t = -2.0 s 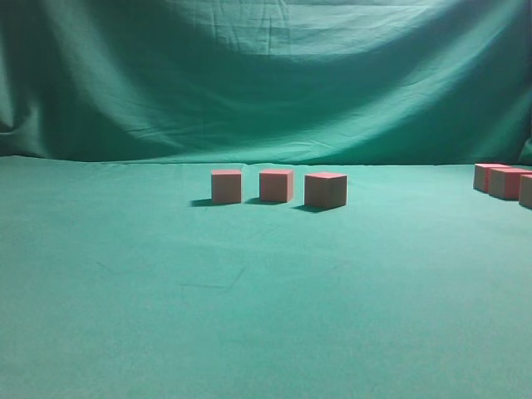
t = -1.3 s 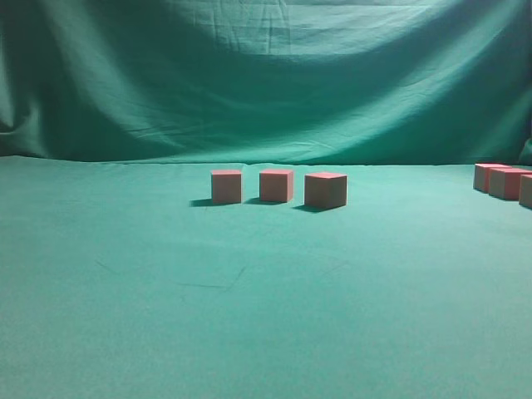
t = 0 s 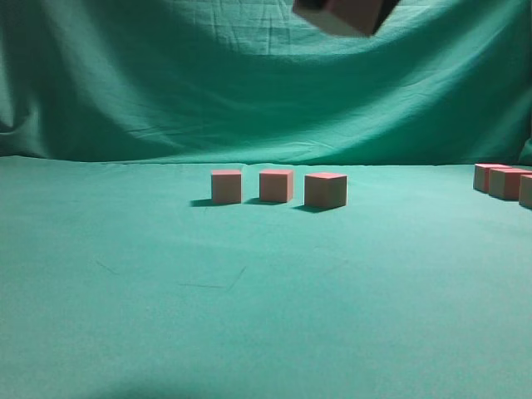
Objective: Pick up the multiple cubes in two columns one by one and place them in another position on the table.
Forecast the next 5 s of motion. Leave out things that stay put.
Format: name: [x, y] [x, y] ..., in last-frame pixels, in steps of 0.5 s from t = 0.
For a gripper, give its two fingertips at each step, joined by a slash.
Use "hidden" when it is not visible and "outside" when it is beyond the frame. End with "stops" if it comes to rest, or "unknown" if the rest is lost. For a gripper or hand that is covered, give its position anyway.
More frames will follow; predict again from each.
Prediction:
pink cube: [343, 10] [162, 26] [149, 75] [170, 123] [181, 152] [188, 168] [188, 182] [190, 188] [190, 191] stops
black robot gripper: [304, 8]/[374, 31] [114, 35]/[195, 57] [114, 92]/[179, 97] [149, 144]/[197, 135] [161, 171]/[206, 165] [167, 186]/[211, 182] [168, 200]/[212, 195] [170, 205]/[214, 200] [159, 207]/[223, 200] [148, 209]/[233, 200] [135, 140]/[226, 133]

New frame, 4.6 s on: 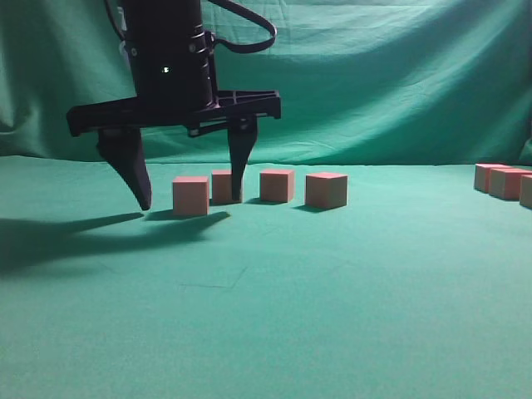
pink cube: [529, 191] [529, 191] [529, 191] [529, 191] [529, 191] [529, 191] [529, 191] [529, 191] [528, 191] [528, 190] [513, 171]
black robot gripper: [145, 209]/[236, 199] [131, 113]/[222, 107] [116, 16]/[207, 14] outside outside outside outside outside [509, 179]/[530, 178] [513, 196]/[530, 194] [507, 171]/[516, 169]

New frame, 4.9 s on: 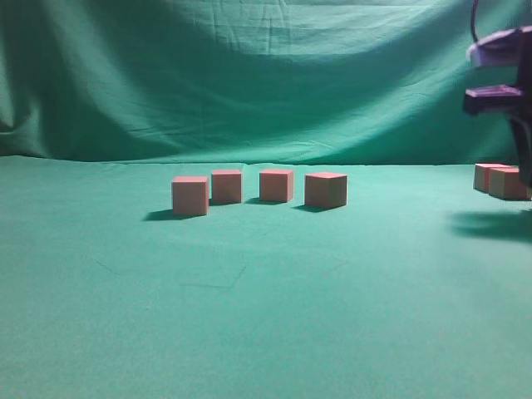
pink cube: [530, 186] [418, 94] [310, 32] [233, 130] [215, 177] [210, 193] [206, 204] [207, 203] [210, 203] [213, 204] [215, 204]
black robot gripper: [527, 186]/[530, 184] [401, 93]/[435, 89] [283, 32]/[338, 27] [209, 136]/[252, 129] [192, 181]/[231, 175] [188, 199]/[226, 191] [184, 210]/[222, 202] [185, 209]/[222, 201] [186, 203]/[231, 192] [181, 185]/[250, 166] [171, 118]/[257, 103]

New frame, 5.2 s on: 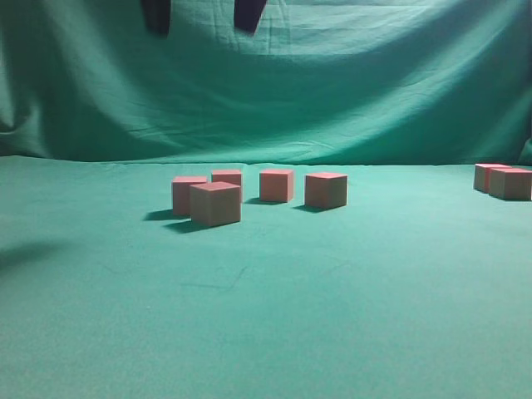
pink cube: hidden hidden hidden hidden hidden hidden hidden hidden [367, 56] [268, 113] [258, 176]
black robot gripper: [160, 36]/[247, 33] outside outside outside outside outside outside outside [359, 73]/[396, 77] [265, 135]/[299, 131] [257, 196]/[288, 185]

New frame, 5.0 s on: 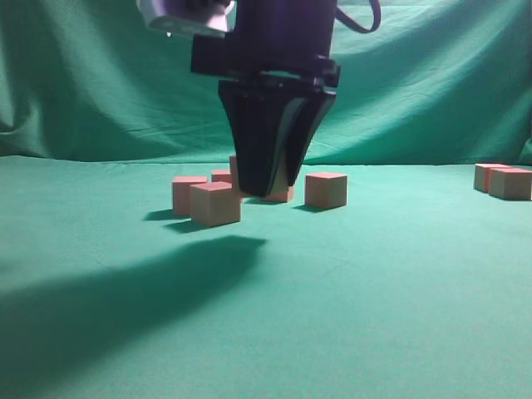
pink cube: [258, 176] [254, 201] [254, 211] stops
black robot gripper: [257, 196]/[288, 185] [252, 222]/[282, 207] [252, 233]/[280, 216] [252, 235]/[287, 213] [244, 218]/[304, 185] outside outside outside outside [484, 136]/[530, 135] [485, 157]/[530, 155]

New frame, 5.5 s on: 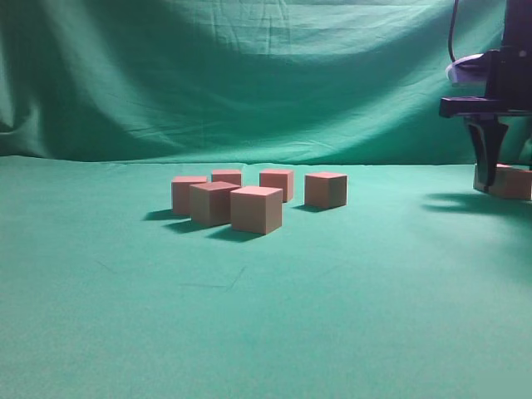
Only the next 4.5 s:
pink cube: [510, 184] [523, 147] hidden hidden hidden [321, 72] [317, 142] [313, 205] [317, 217] [317, 217]
black robot gripper: [488, 186]/[530, 185] [507, 153]/[530, 150] outside outside outside [302, 88]/[359, 82] [295, 158]/[351, 153] [290, 222]/[344, 217] [293, 236]/[346, 229] [293, 236]/[346, 229]

